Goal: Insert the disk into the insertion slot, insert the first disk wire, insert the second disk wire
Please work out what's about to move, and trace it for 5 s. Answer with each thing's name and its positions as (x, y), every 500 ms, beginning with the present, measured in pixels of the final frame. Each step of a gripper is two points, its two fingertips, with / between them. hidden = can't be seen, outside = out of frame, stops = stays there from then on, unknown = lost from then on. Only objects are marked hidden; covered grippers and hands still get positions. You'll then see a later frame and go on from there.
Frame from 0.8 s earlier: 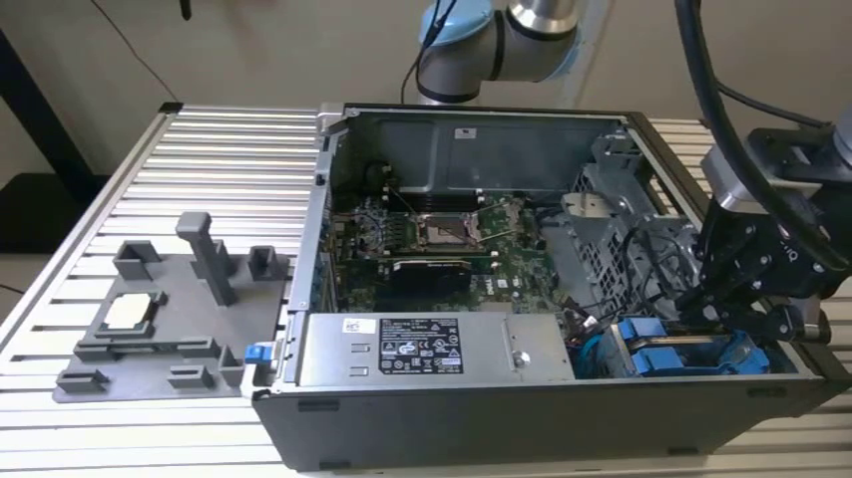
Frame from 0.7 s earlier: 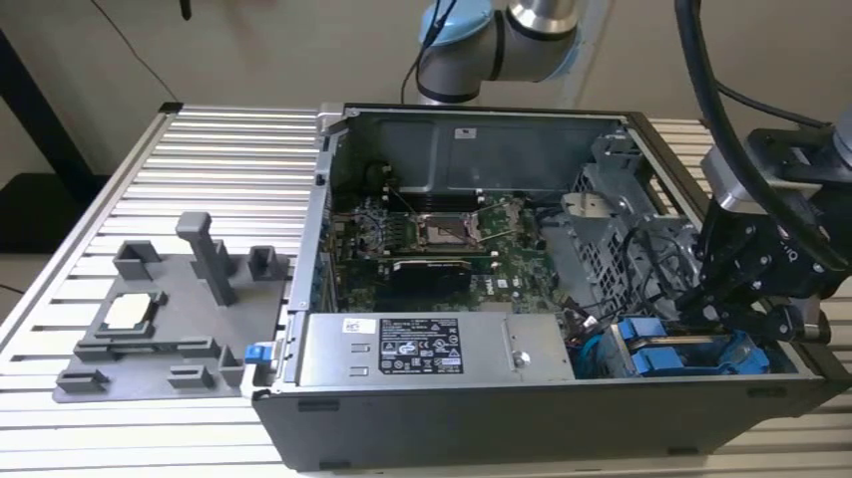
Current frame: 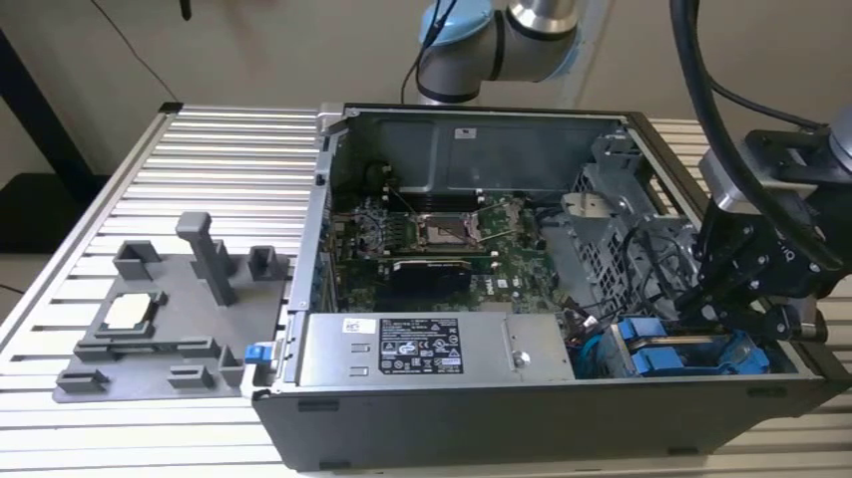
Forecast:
gripper: (689, 312)/(691, 318) (689, 313)/(691, 319) (688, 313)/(690, 319) (687, 314)/(689, 321) (685, 316)/(688, 322) (684, 315)/(688, 324) (683, 309)/(691, 330) (685, 305)/(694, 327) (691, 298)/(700, 320) (699, 289)/(708, 310) (704, 283)/(713, 305)

